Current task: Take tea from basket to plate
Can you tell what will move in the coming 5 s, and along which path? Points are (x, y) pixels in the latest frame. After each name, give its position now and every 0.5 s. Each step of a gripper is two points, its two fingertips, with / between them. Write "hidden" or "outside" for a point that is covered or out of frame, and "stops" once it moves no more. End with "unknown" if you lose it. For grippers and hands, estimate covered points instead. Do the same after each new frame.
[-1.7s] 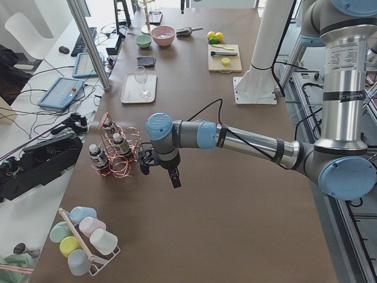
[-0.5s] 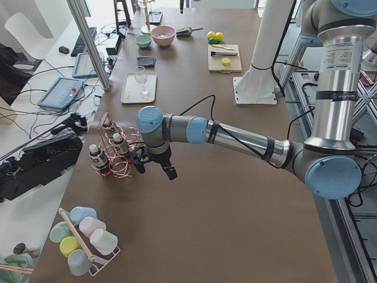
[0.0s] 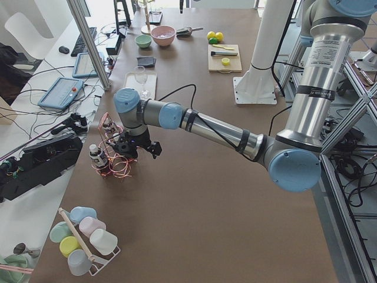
copper wire basket: (117, 150) (117, 150) (117, 150) (117, 150) (117, 150) (117, 150) (117, 150) (118, 149) (129, 140) (163, 111) (183, 89)
tea bottle with white cap: (112, 132) hidden (112, 132) (112, 132) (112, 132) (112, 132) (112, 132) (113, 131) (122, 122) (154, 96) (172, 74)
tea bottle with white cap: (100, 160) (100, 160) (100, 160) (100, 160) (100, 160) (100, 160) (100, 160) (101, 158) (113, 149) (151, 121) (173, 99)
tea bottle with white cap: (123, 148) (123, 148) (123, 148) (123, 148) (123, 148) (123, 148) (123, 148) (124, 147) (134, 137) (170, 108) (189, 86)
robot's left gripper: (155, 158)/(137, 152) (136, 144)/(116, 141) (119, 123)/(98, 121) (115, 120)/(95, 117) (114, 125)/(95, 122) (115, 126)/(97, 123) (114, 128)/(101, 126) (111, 127)/(106, 126) (121, 112)/(116, 111) (156, 81)/(152, 80) (181, 58)/(176, 58)
robot's right gripper: (181, 13)/(182, 7) (178, 13)/(176, 8) (176, 19)/(173, 16) (174, 30)/(168, 28) (174, 39)/(167, 37) stops

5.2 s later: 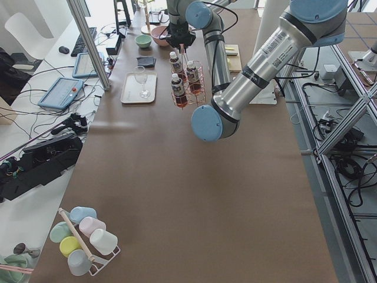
copper wire basket: (188, 81) (193, 77) (199, 79) (199, 80) (197, 82) stops
tea bottle with white cap: (177, 67) (186, 65) (191, 67) (191, 69) stops
tea bottle with white cap: (178, 91) (184, 86) (191, 88) (190, 89) (189, 90) stops
tea bottle with white cap: (193, 78) (199, 77) (205, 78) (205, 79) stops
robot's left gripper: (185, 53)/(181, 53) (194, 50)/(190, 50) (198, 54)/(195, 54) (197, 53)/(193, 53) (196, 56)/(192, 56) (195, 57)/(192, 57) (196, 59)/(192, 59) stops
robot's right gripper: (175, 41)/(168, 39) (177, 41)/(170, 39) (178, 38)/(171, 37) (183, 37)/(175, 37) (191, 44)/(182, 44) (195, 45)/(185, 45) (198, 50)/(188, 50) (196, 54)/(187, 53) (193, 58)/(185, 56) (194, 61)/(186, 59) (192, 63)/(185, 60)

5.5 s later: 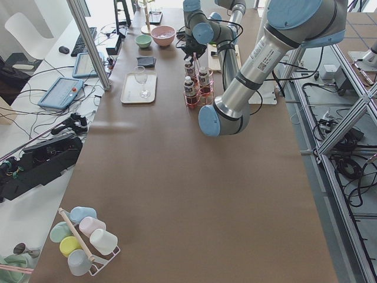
copper wire basket: (198, 84) (198, 84) (198, 84) (193, 86) (176, 90) (159, 100) (145, 118) (132, 136) (121, 152) (116, 155) (111, 158)
tea bottle with white cap: (190, 71) (189, 69) (182, 58) (171, 47) (158, 46) (145, 45) (137, 49) (134, 56) (139, 67) stops
tea bottle with white cap: (190, 92) (190, 92) (190, 92) (184, 94) (167, 98) (149, 109) (132, 127) (116, 147) (104, 164) (97, 168) (91, 172)
tea bottle with white cap: (204, 81) (204, 81) (204, 82) (199, 83) (182, 87) (165, 98) (151, 115) (138, 133) (127, 150) (123, 155) (120, 159)
robot's left gripper: (197, 60)/(193, 60) (196, 60)/(193, 60) (196, 60)/(192, 60) (196, 61)/(192, 61) (184, 62)/(180, 62) (160, 75)/(156, 75) (134, 98)/(129, 97) (114, 117)/(109, 117) (103, 131)/(98, 130) (104, 148)/(92, 146) (115, 150)/(94, 143)
robot's right gripper: (191, 63)/(185, 61) (188, 60)/(184, 59) (179, 43)/(175, 42) (167, 29)/(164, 28) (156, 29)/(154, 28) (137, 32)/(136, 30) (126, 38)/(125, 36) (130, 52)/(129, 49) (134, 55)/(133, 53) (134, 55)/(134, 52) (137, 54)/(135, 48)

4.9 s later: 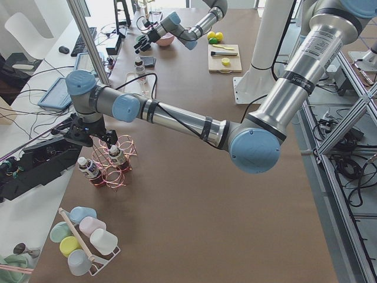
robot's left gripper: (112, 149)/(91, 142) (139, 165)/(125, 151) (152, 174)/(151, 155) (167, 192)/(171, 172) (171, 198)/(175, 177) (173, 198)/(177, 177) (172, 196)/(177, 176) (169, 194)/(174, 174) (169, 193)/(174, 173) stops
robot's right gripper: (137, 54)/(135, 49) (138, 53)/(136, 47) (139, 52)/(137, 46) (141, 44)/(139, 39) (156, 35)/(153, 32) (171, 28)/(170, 26) (179, 24)/(179, 21) (181, 16)/(182, 12) (183, 8)/(184, 3) stops

